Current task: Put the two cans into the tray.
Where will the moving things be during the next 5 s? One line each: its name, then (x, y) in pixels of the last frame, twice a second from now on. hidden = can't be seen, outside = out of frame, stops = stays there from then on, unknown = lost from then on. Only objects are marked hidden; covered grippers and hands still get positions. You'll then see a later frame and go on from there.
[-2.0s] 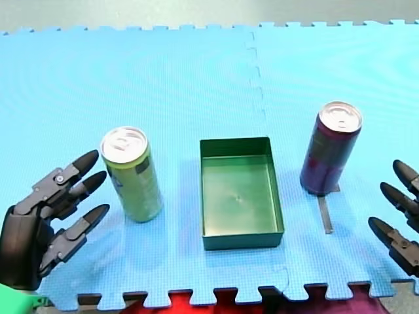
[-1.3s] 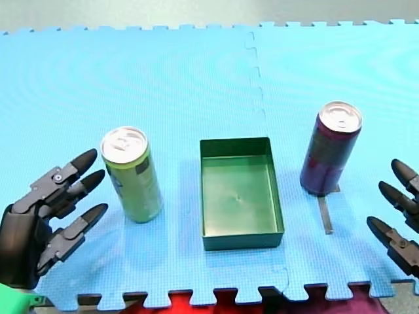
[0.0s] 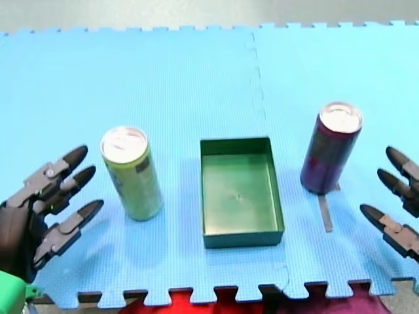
purple drink can: (331, 148) (331, 148) (331, 148) (331, 148) (329, 147) (322, 147) (318, 148) (323, 148) (326, 148) (329, 148) (331, 148)
robot's left hand: (98, 194) (101, 195) (101, 194) (101, 194) (100, 194) (100, 194) (99, 194) (97, 194) (89, 193) (82, 193) (83, 193)
robot's right hand: (363, 191) (354, 178) (349, 167) (341, 165) (336, 162) (329, 160) (329, 160) (329, 166) (352, 164) (361, 165) (354, 173)

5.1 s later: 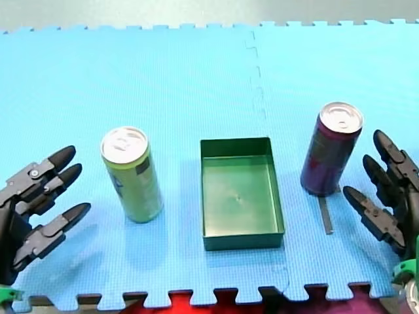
robot's right hand: (356, 175) (351, 182) (341, 185) (338, 189) (342, 190) (343, 177) (340, 167) (331, 161) (329, 160) (328, 162) (336, 162)

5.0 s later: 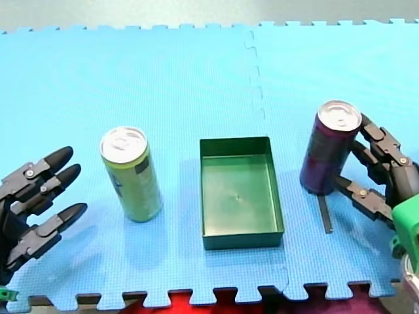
robot's right hand: (336, 162) (338, 156) (333, 155) (334, 159) (332, 161) (327, 163) (326, 168) (329, 173) (326, 175) (326, 171) (320, 161)

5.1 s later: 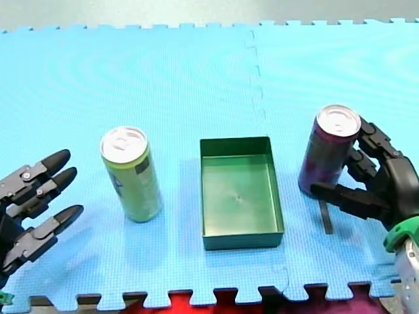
purple drink can: (329, 151) (328, 151) (326, 149) (321, 148) (314, 147) (318, 145) (323, 144) (327, 140) (332, 116) (329, 105) (322, 100)
robot's right hand: (318, 160) (314, 157) (310, 155) (305, 151) (303, 147) (306, 141) (312, 141) (314, 138) (318, 111) (314, 102) (307, 99)

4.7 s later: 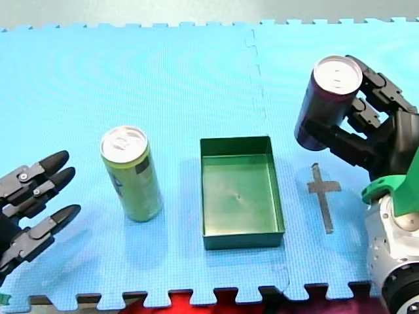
purple drink can: (328, 103) (316, 98) (302, 93) (288, 90) (271, 92) (261, 98) (258, 105) (257, 113) (257, 114) (255, 112) (248, 111)
robot's left hand: (73, 196) (75, 196) (78, 195) (81, 195) (83, 194) (81, 195) stops
robot's right hand: (312, 100) (302, 96) (287, 90) (274, 89) (257, 92) (247, 98) (243, 106) (243, 114) (240, 113) (237, 109) (231, 107)

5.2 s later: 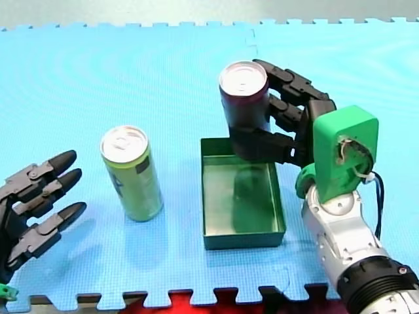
purple drink can: (246, 110) (243, 113) (242, 122) (242, 134) (242, 143) (247, 146) (252, 150) (254, 150) (255, 150) (253, 151) (249, 150)
robot's left hand: (80, 194) (80, 194) (78, 196) (77, 197) (75, 198) (73, 198) (73, 199) stops
robot's right hand: (229, 109) (226, 112) (225, 121) (225, 134) (225, 140) (231, 149) (235, 148) (236, 145) (237, 146) (234, 150) (229, 143)

